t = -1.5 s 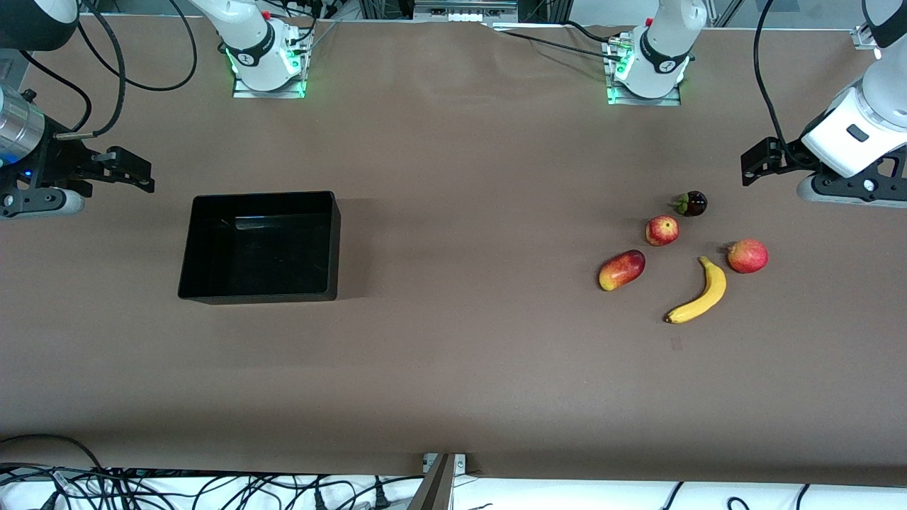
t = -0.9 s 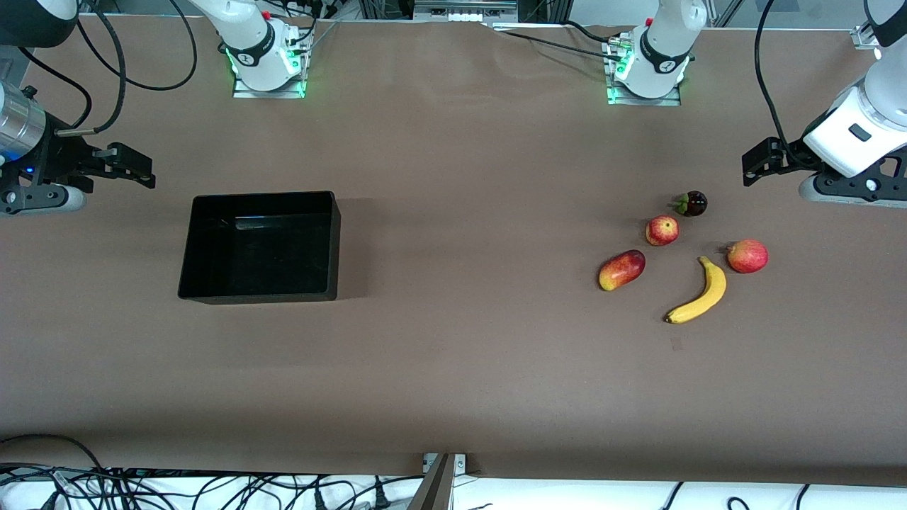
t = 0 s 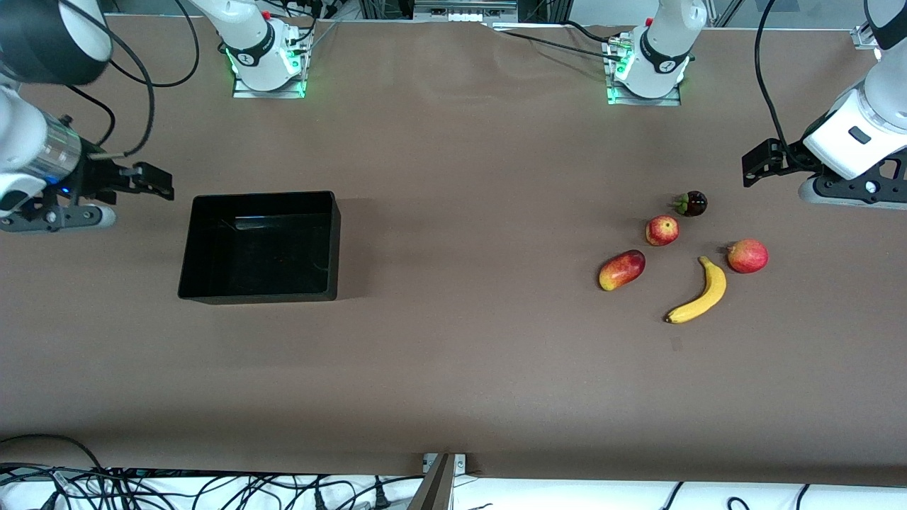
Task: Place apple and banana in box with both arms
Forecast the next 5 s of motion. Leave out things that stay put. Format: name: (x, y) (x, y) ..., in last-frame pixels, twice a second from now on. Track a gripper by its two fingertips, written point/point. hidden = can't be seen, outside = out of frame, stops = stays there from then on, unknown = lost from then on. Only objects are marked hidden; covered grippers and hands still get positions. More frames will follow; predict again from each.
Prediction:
black box: (261, 248) (261, 248) (261, 248) (259, 247) (271, 256) (372, 259) (471, 260) (493, 256) stops
robot's left gripper: (746, 183)/(805, 187) (746, 183)/(805, 187) (746, 183)/(805, 187) (747, 183)/(805, 187) (747, 183)/(805, 187) (746, 181)/(804, 185) (733, 183)/(788, 186) (702, 207)/(749, 211) (660, 233)/(699, 237) (648, 227)/(676, 231) (637, 218)/(666, 223)
robot's right gripper: (117, 200)/(170, 196) (137, 246)/(181, 243) (176, 250)/(208, 249) (188, 250)/(191, 250) (193, 258)/(195, 258) (300, 262)/(302, 262) (402, 256)/(404, 256) (428, 251)/(430, 251) (385, 267)/(413, 268) (226, 242)/(272, 242) (111, 185)/(164, 183)

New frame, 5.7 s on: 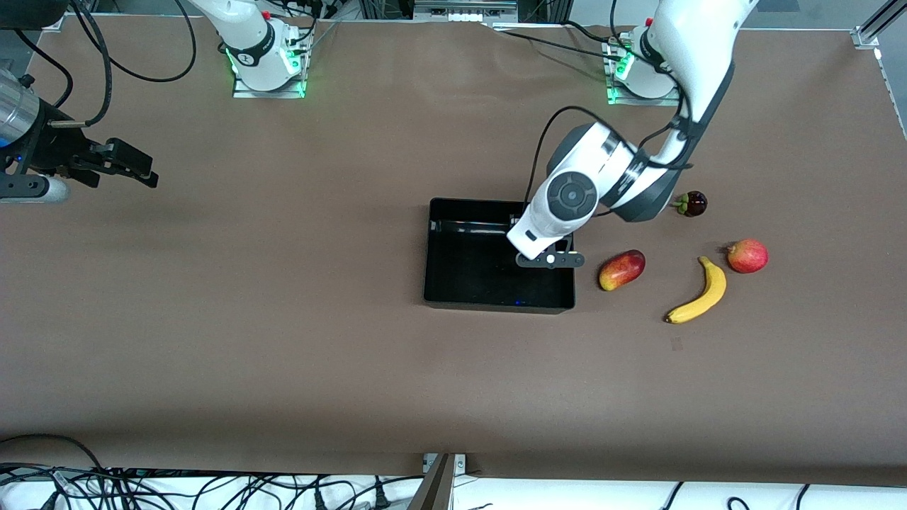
yellow banana: (703, 295) (703, 295) (703, 295) (703, 295) (703, 295) (703, 295) (696, 292) (683, 287) (557, 253) (482, 254) (481, 260)
robot's left gripper: (524, 227)/(552, 227) (521, 234)/(552, 234) (529, 244)/(569, 241) (650, 262)/(694, 269) (685, 295)/(720, 318) (679, 293)/(707, 316) (685, 303)/(696, 312) (676, 300)/(689, 310) (555, 263)/(570, 268) (479, 258)/(493, 262) (477, 265)/(495, 270)

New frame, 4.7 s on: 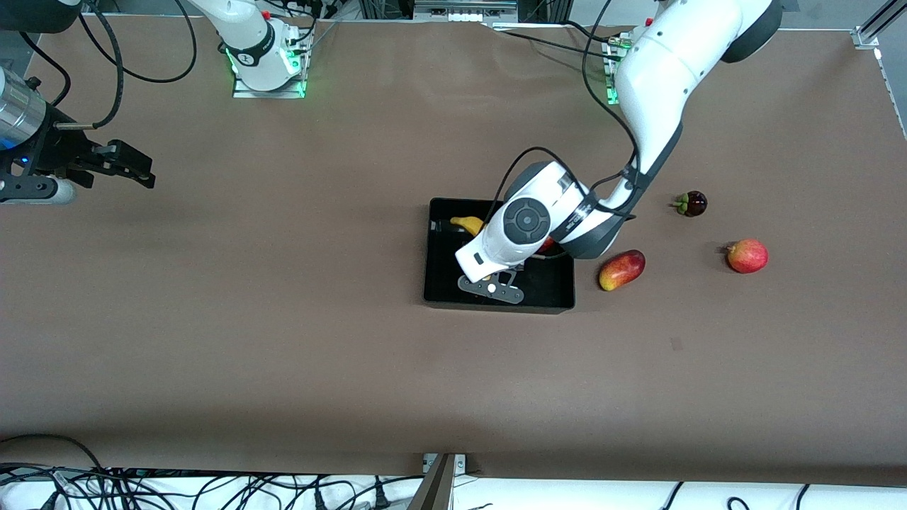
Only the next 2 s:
robot's left gripper: (478, 262)/(492, 266) (474, 268)/(502, 276) (567, 251)/(616, 254) (685, 222)/(740, 228) (749, 202)/(806, 206)

